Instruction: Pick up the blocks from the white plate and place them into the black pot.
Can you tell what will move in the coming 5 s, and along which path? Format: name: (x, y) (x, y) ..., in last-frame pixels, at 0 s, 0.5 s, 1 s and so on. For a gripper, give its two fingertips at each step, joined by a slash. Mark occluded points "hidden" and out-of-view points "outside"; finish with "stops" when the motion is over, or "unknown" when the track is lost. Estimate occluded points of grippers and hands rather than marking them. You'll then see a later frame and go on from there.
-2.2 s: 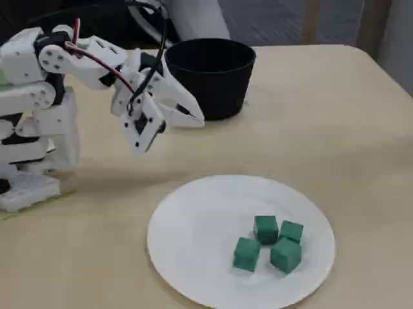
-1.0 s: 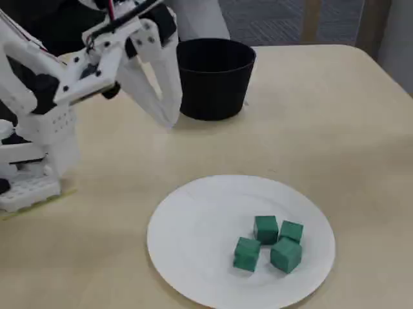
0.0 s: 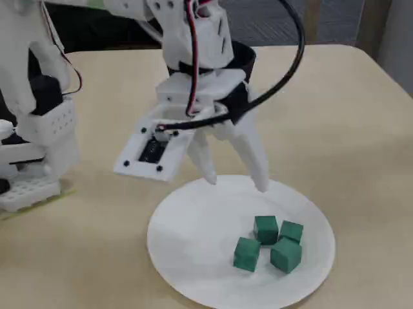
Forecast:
green cube block: (286, 255) (286, 255) (286, 255) (286, 255) (289, 256) (297, 256) (316, 219) (353, 83) (281, 64) (209, 45) hidden
gripper: (215, 184)/(259, 192) (250, 210)/(305, 225) (261, 228)/(316, 247) (271, 241)/(325, 261) (274, 253)/(320, 271) (288, 258)/(310, 266) (309, 243)/(327, 247) (343, 46)/(361, 33) (201, 7)/outside (202, 50)/(209, 42) (222, 50)/(231, 39)

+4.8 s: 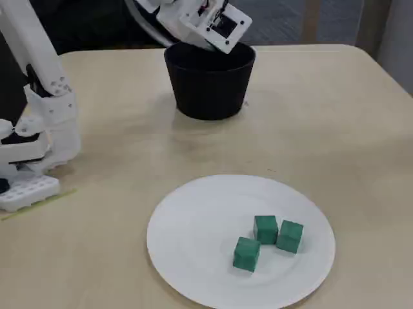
green cube block: (247, 254) (247, 254) (247, 254) (247, 254) (247, 254) (247, 254) (247, 254) (247, 255) (308, 171) (258, 1) (202, 30)
gripper: (216, 49)/(223, 40) (220, 53)/(231, 40) (248, 68)/(248, 68) (228, 187)/(228, 187) (241, 242)/(241, 242) (228, 236)/(273, 244) (224, 244)/(271, 256) (237, 261)/(252, 266) (291, 211)/(310, 210) (257, 14)/(266, 1) (202, 41)/(209, 31)

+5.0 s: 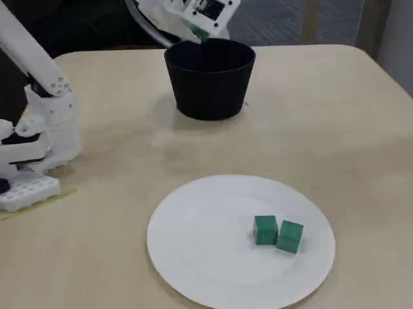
green cube block: (202, 30) (214, 49) hidden hidden hidden hidden hidden hidden hidden hidden hidden
gripper: (202, 41)/(209, 31) (212, 60)/(219, 50) (216, 44)/(219, 40) (280, 76)/(280, 76) (266, 160)/(266, 160) (271, 178)/(271, 178) (261, 193)/(261, 193) (273, 212)/(268, 224) (275, 212)/(267, 234) (287, 231)/(279, 253) (291, 232)/(289, 237)

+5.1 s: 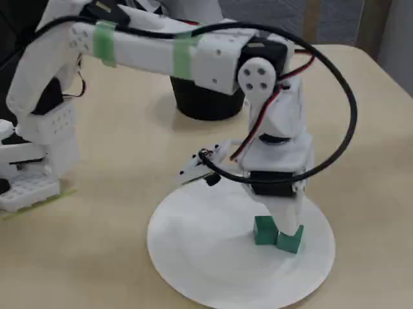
green cube block: (290, 236) (290, 236) (290, 236) (290, 236) (290, 236) (290, 236) (289, 236) (289, 232) (294, 228) (294, 230) (295, 232)
green cube block: (266, 230) (266, 230) (266, 230) (266, 230) (266, 230) (266, 230) (266, 229) (262, 226) (256, 220) stops
gripper: (291, 233)/(290, 235) (287, 235)/(280, 248) (283, 240)/(279, 248) (280, 227)/(271, 249) (274, 204)/(267, 226) (274, 215)/(268, 240) (279, 222)/(273, 243) (273, 223)/(268, 237) (270, 226)/(270, 226) (269, 221)/(268, 240) (295, 226)/(297, 245)

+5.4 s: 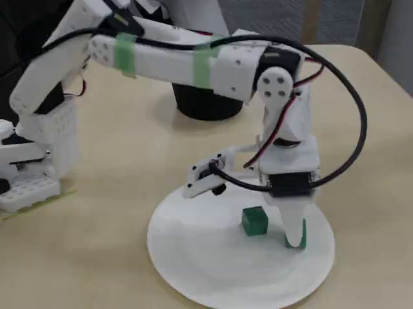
green cube block: (296, 234) (382, 170) (373, 19) hidden (201, 23) (204, 35) hidden hidden hidden hidden hidden
gripper: (293, 227)/(294, 239) (355, 215)/(366, 224) (365, 26)/(381, 15) outside (197, 29)/(205, 23) (198, 44)/(216, 33) (235, 45)/(235, 45) (199, 141)/(199, 141) (200, 191)/(200, 191) (213, 203)/(260, 192) (232, 222)/(282, 213)

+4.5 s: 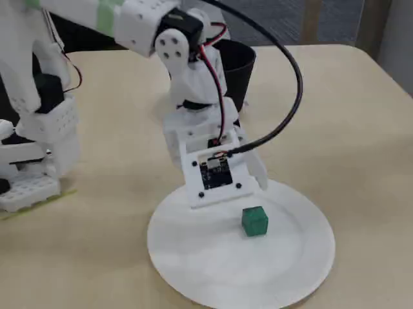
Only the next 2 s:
green cube block: (255, 221) (255, 221) hidden (258, 222) (263, 220)
gripper: (213, 203)/(260, 192) (232, 222)/(282, 213) (245, 233)/(292, 224) (248, 237)/(290, 228) (254, 239)/(270, 236)

